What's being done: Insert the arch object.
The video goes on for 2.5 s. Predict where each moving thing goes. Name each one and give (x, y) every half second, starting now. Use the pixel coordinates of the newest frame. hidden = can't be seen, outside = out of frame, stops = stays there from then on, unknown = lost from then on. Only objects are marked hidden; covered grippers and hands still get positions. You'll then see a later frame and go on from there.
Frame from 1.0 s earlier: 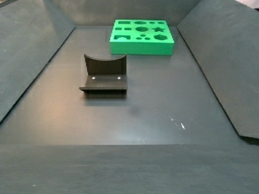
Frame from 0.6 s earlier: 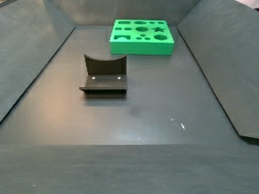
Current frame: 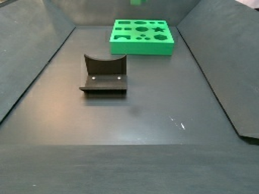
green arch peg: (138, 1) (138, 4) (132, 6) (129, 12) (127, 18) (125, 22)

